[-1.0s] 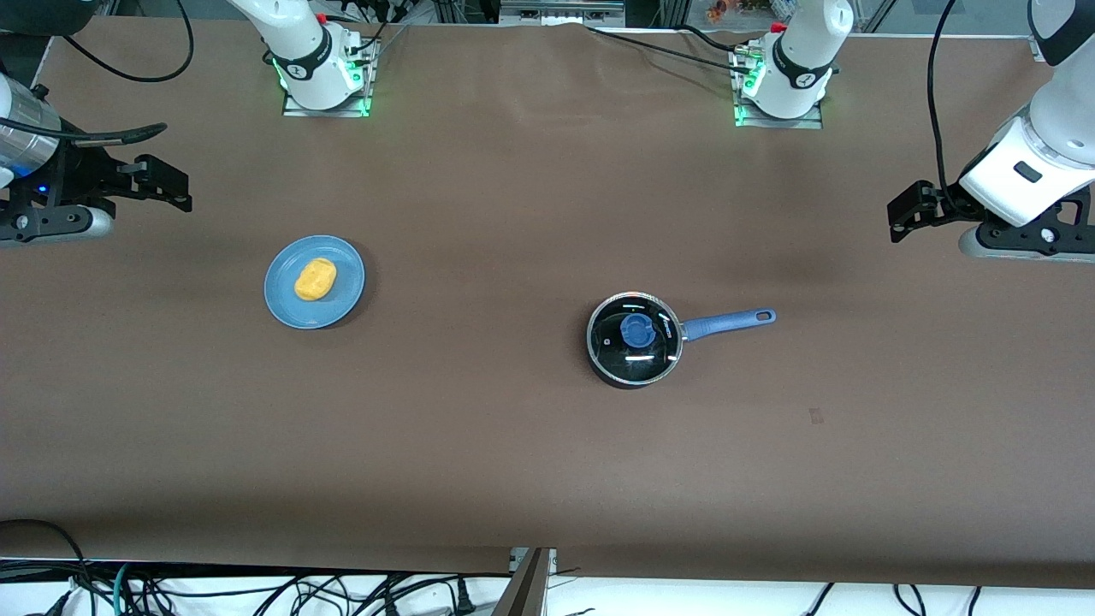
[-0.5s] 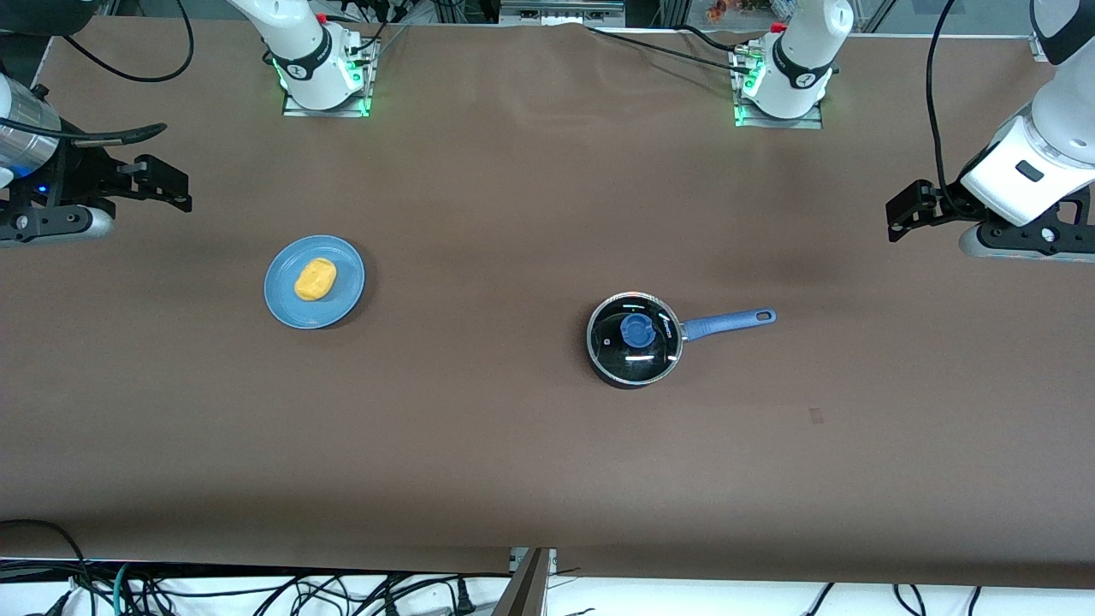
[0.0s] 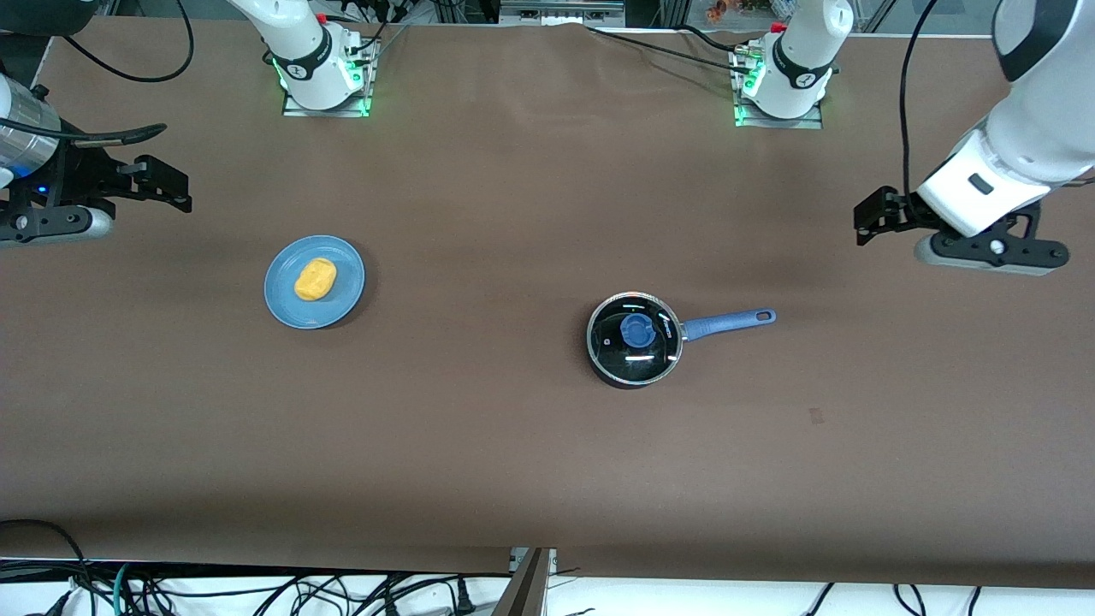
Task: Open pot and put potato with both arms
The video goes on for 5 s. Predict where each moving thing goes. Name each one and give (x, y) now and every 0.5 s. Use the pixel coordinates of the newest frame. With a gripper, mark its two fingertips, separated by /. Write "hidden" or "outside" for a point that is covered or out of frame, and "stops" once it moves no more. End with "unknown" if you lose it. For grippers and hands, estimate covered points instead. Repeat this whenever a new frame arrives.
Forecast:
glass lid with blue knob: (635, 337) (635, 337) (635, 337) (635, 337) (635, 337) (635, 337) (635, 337) (635, 337) (643, 339) (678, 339) (813, 305)
robot's left gripper: (862, 239)/(932, 246) (862, 225)/(933, 232) (826, 232)/(888, 238) (709, 276)/(762, 270) (606, 297)/(654, 288) (609, 315)/(656, 307) (610, 326)/(656, 315) (616, 329)/(653, 320) (623, 333)/(649, 328) (657, 330)/(686, 327) (799, 293)/(830, 298)
robot's right gripper: (118, 213)/(187, 206) (117, 213)/(187, 207) (117, 213)/(186, 207) (119, 216)/(188, 209) (152, 244)/(215, 238) (178, 273)/(237, 268) (236, 284)/(286, 296) (271, 271)/(316, 286) (288, 262)/(329, 280) (296, 266)/(334, 283) (301, 283)/(326, 294)

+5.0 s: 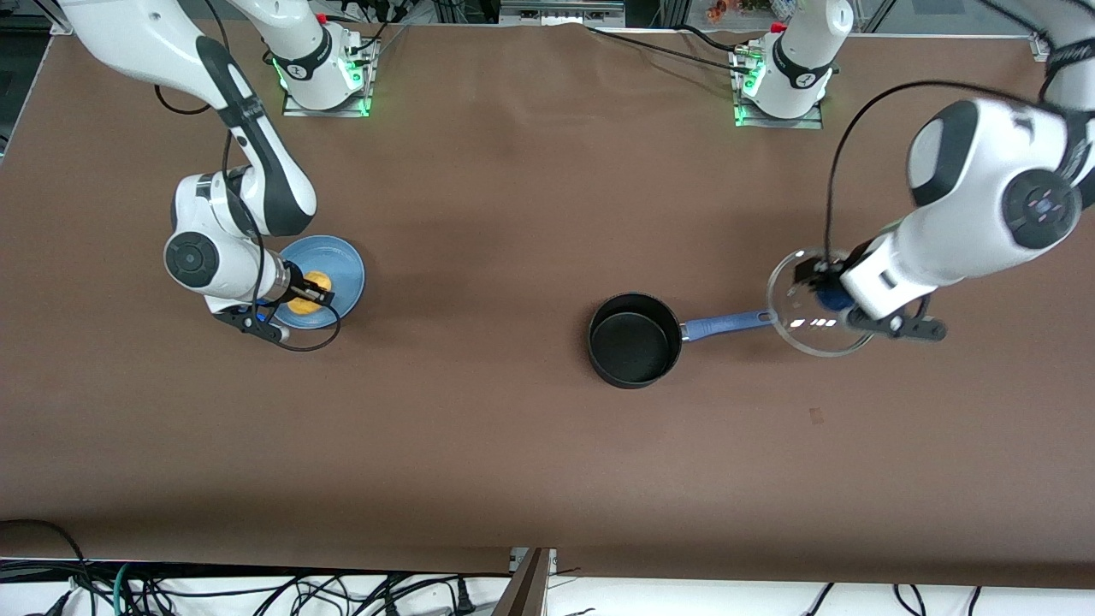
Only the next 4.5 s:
yellow potato: (310, 293) (384, 300) (493, 301) (594, 318) (625, 321) (629, 338) (636, 350) stops
glass lid with blue knob: (823, 303) (858, 305) (873, 337) (858, 354) stops
robot's left gripper: (807, 286)/(837, 291) (856, 271)/(883, 279) (864, 328)/(888, 337) (850, 340)/(878, 350) (874, 327)/(920, 343) (923, 245)/(989, 258) (926, 230)/(998, 241) (902, 227)/(974, 237) stops
robot's right gripper: (300, 285)/(326, 296) (348, 295)/(378, 303) (492, 288)/(523, 296) (595, 308)/(622, 316) (623, 311)/(647, 318) (617, 317)/(645, 325) (586, 322)/(631, 329) (497, 324)/(552, 326) (313, 302)/(376, 293) (155, 259)/(227, 247)

